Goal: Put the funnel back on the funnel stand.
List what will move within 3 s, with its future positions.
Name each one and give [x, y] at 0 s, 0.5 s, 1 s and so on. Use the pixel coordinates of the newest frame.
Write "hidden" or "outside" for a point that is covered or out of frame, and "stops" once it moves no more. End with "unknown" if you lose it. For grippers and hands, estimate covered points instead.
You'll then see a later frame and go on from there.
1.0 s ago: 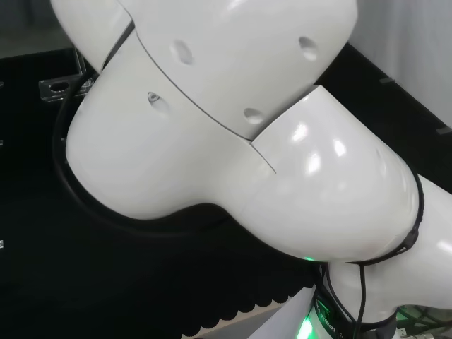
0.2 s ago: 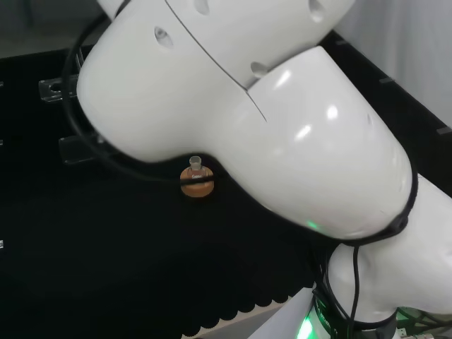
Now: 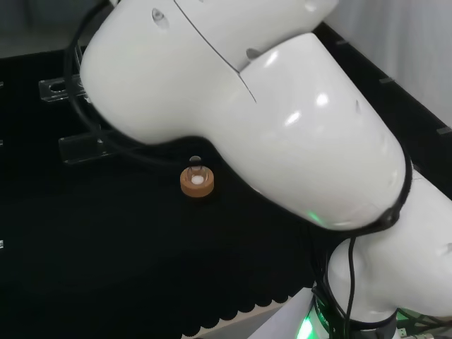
robot's hand: [197, 45] [199, 24] [198, 25] [195, 31] [192, 36] [195, 43] [189, 39]

